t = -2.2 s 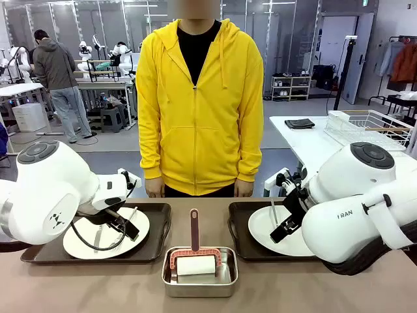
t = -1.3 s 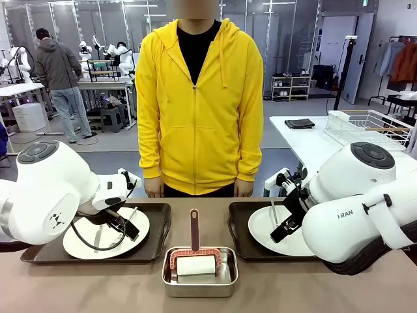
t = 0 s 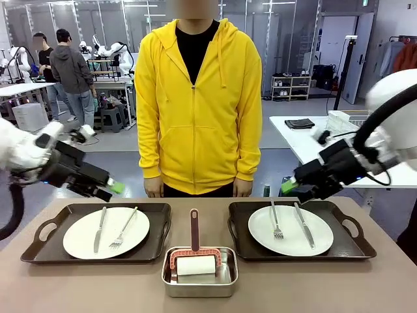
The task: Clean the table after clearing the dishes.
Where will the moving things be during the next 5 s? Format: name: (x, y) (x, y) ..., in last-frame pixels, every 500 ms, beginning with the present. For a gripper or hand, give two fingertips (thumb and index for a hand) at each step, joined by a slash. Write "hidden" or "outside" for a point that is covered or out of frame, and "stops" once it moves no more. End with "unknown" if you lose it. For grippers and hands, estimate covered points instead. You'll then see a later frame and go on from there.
dark brown tray: (298, 231) (298, 231) (298, 231) (298, 231) (298, 231) (295, 229) (274, 198) (273, 166) (292, 148) (308, 141) (315, 139)
white plate: (291, 230) (291, 230) (291, 230) (291, 230) (291, 230) (288, 229) (269, 196) (271, 165) (291, 147) (302, 141) hidden
metal fork: (276, 220) (276, 220) (276, 220) (276, 220) (276, 220) (274, 219) (257, 192) (261, 165) (277, 154) hidden hidden
metal table knife: (304, 226) (304, 226) (304, 226) (304, 226) (304, 226) (302, 224) (278, 191) (273, 160) (291, 144) (302, 138) hidden
hand on the left: (162, 195)/(158, 200) (161, 195)/(158, 200) (161, 196)/(157, 201) (176, 193)/(172, 200) (208, 205)/(209, 215) (232, 209)/(227, 228) (229, 185)/(226, 206) (250, 158)/(252, 179) (287, 143)/(291, 160) (306, 136)/(309, 152) outside
hand on the right: (235, 194)/(238, 200) (234, 194)/(237, 199) (232, 194)/(235, 198) (251, 188)/(253, 194) (342, 194)/(350, 203) (346, 209)/(352, 223) (308, 173)/(312, 188) (284, 141)/(286, 152) (287, 125)/(286, 134) (293, 120)/(291, 127) outside
robot's left gripper: (119, 190)/(109, 198) (30, 173)/(38, 192) outside outside stops
robot's right gripper: (300, 199)/(286, 186) (375, 183)/(380, 154) outside outside outside outside outside outside outside (330, 165)/(323, 147) (259, 182)/(248, 181)

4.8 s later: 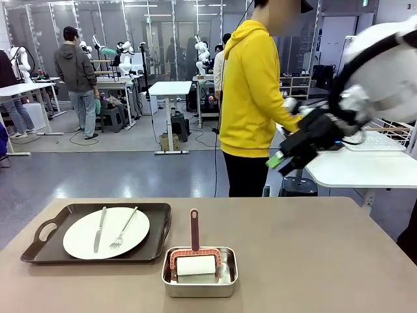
pink lint roller: (195, 253) (195, 253) (195, 253) (195, 253) (195, 253) (195, 253) (195, 253) (195, 253) (195, 253) (201, 248) (228, 223)
hand on the left: outside (324, 135)/(322, 144) (315, 133)/(311, 138) (312, 134)/(308, 138) outside outside outside outside outside outside outside
robot's right gripper: (279, 175)/(268, 167) (244, 188)/(234, 196) (244, 190)/(235, 198) (234, 191)/(235, 204) (206, 198)/(212, 208) (201, 207)/(203, 216) (201, 221)/(203, 229) (197, 222)/(196, 231) (196, 226)/(196, 233) (195, 229)/(195, 231) (212, 198)/(211, 200)

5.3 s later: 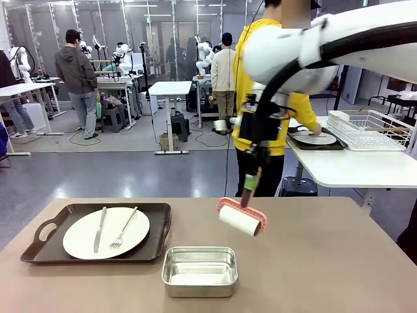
pink lint roller: (244, 209) (256, 220) (256, 220) (260, 222) (260, 230) (269, 235) (296, 233) (327, 232) (353, 232) (361, 227) (359, 219)
metal table knife: (310, 136) hidden hidden hidden (317, 96) hidden (320, 97) (329, 103) hidden hidden hidden
dark gray cloth: hidden hidden hidden hidden (319, 97) (316, 103) (313, 103) (306, 104) (300, 109) hidden hidden
hand on the left: (315, 134)/(319, 136) outside outside outside (313, 96)/(315, 100) outside (316, 97)/(318, 100) (329, 98)/(332, 101) (339, 106)/(342, 108) (336, 116)/(338, 119) (330, 125)/(332, 130)
hand on the right: outside outside outside outside outside (311, 102)/(315, 106) outside (297, 104)/(303, 106) outside outside outside
robot's right gripper: (250, 186)/(247, 188) (270, 203)/(263, 202) (270, 204)/(264, 203) (277, 205)/(271, 203) (273, 217)/(267, 215) (284, 224)/(278, 221) (313, 221)/(307, 218) (343, 219)/(336, 217) (370, 218)/(361, 217) (369, 205)/(360, 205) (365, 189)/(356, 190)

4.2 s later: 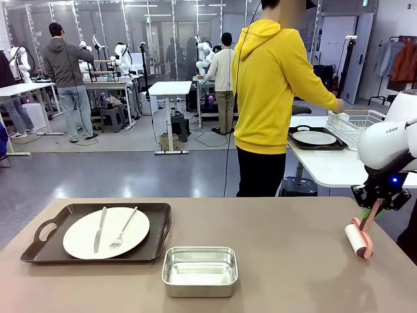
pink lint roller: (362, 232) (360, 224) (358, 216) (356, 210) (356, 210) (271, 205) (217, 209) (209, 228) (206, 241) (205, 245) (204, 250)
white plate: (314, 138) (314, 137) (314, 136) (313, 133) (310, 122) hidden hidden hidden hidden hidden hidden
dark gray cloth: (299, 110) hidden hidden hidden (318, 109) hidden hidden hidden hidden hidden hidden
hand on the left: (339, 111)/(342, 113) (333, 119)/(336, 124) (328, 128)/(329, 134) (322, 132)/(322, 139) (311, 114)/(313, 118) outside outside outside outside outside outside
robot's right gripper: (374, 217)/(365, 216) (364, 194)/(356, 194) (366, 193)/(358, 193) (366, 193)/(358, 193) (362, 190)/(354, 191) (272, 157)/(267, 161) (213, 205)/(212, 210) (204, 210)/(203, 216) (204, 217)/(203, 223) (203, 225)/(202, 230) (203, 229)/(202, 234)

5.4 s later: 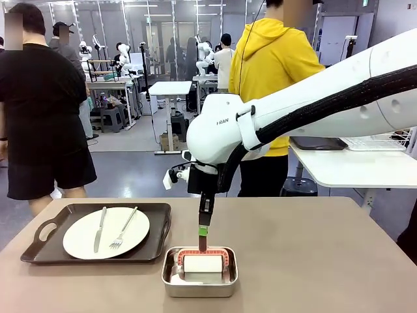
hand on the left: outside (305, 139)/(301, 144) (288, 153)/(283, 158) outside outside outside outside (181, 178)/(178, 183) (176, 181)/(173, 186) (172, 189)/(169, 195) (126, 199)/(122, 207)
hand on the right: outside outside outside outside outside outside outside (251, 167)/(251, 172) (247, 179)/(249, 184) (247, 192)/(247, 199) (218, 199)/(221, 210)
robot's right gripper: (204, 223)/(202, 236) (206, 215)/(204, 230) (205, 196)/(203, 216) (213, 190)/(210, 212) (216, 191)/(213, 214) (215, 191)/(212, 213) (215, 191)/(212, 213) (226, 179)/(217, 194) (311, 164)/(297, 154) (400, 179)/(388, 153) outside/(414, 183)

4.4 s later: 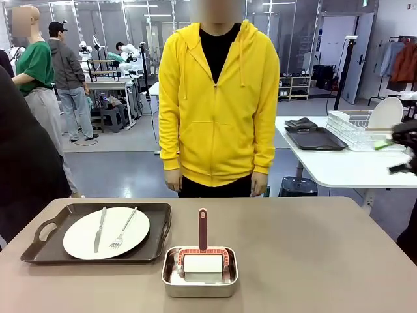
dark brown tray: (100, 233) (100, 233) (100, 233) (100, 233) (103, 222) (169, 184) (237, 155) (289, 135) (310, 133) (315, 137) (315, 137)
white plate: (106, 233) (106, 233) (106, 233) (106, 233) (109, 221) (171, 181) (237, 152) (286, 132) (304, 130) (312, 135) (313, 136)
metal fork: (124, 228) (124, 228) (124, 228) (124, 228) (126, 217) (184, 177) (243, 149) (278, 132) hidden hidden (313, 134)
metal table knife: (100, 230) (100, 230) (100, 230) (100, 230) (102, 219) (164, 181) (234, 153) (276, 136) hidden hidden (313, 137)
hand on the left: (181, 187)/(178, 192) (135, 197)/(131, 204) (89, 206)/(84, 216) (43, 216)/(37, 228) (46, 207)/(43, 222) (115, 173)/(115, 188) (217, 149)/(220, 164) (293, 135)/(294, 146) (318, 136)/(317, 144) (326, 138)/(325, 146) (317, 136)/(315, 144)
hand on the right: (253, 191)/(252, 196) (224, 198)/(226, 208) (195, 205)/(200, 219) (166, 212)/(173, 230) (166, 201)/(172, 218) (216, 164)/(218, 179) (249, 134)/(248, 145) (275, 113)/(274, 121) (285, 110)/(286, 115) outside (298, 117)/(300, 121)
robot's left gripper: outside outside outside outside outside outside (41, 157)/(35, 169) (128, 154)/(118, 148) (176, 190)/(172, 176) (189, 198)/(186, 184) (187, 209)/(188, 194)
robot's right gripper: (386, 171)/(373, 148) outside/(415, 183) outside/(411, 174) stops

